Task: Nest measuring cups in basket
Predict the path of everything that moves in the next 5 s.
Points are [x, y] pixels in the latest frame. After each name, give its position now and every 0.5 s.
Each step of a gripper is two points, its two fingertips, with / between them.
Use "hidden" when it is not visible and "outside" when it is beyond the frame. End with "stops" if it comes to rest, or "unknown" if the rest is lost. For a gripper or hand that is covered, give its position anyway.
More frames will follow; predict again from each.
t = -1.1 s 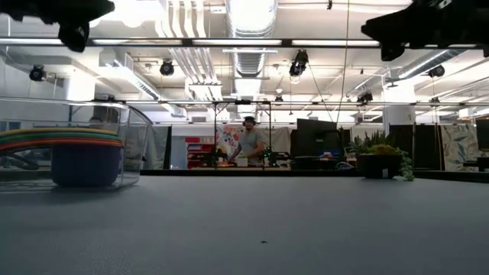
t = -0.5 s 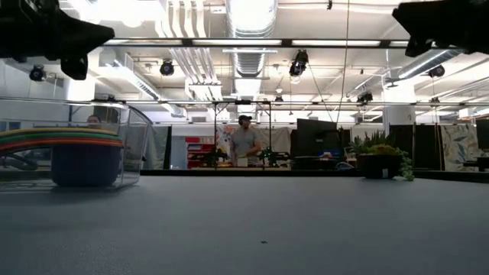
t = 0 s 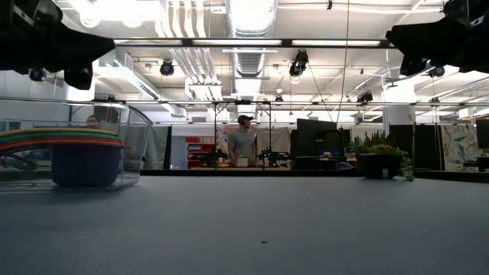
robot's left gripper: [114, 44]/[114, 44] [112, 40]/[112, 40] [110, 53]/[110, 53] [105, 48]/[105, 48] [105, 53]/[105, 53] stops
robot's right gripper: [387, 45]/[383, 48] [388, 42]/[385, 44] [386, 67]/[386, 67] [383, 78]/[383, 78] [374, 94]/[374, 94] stops

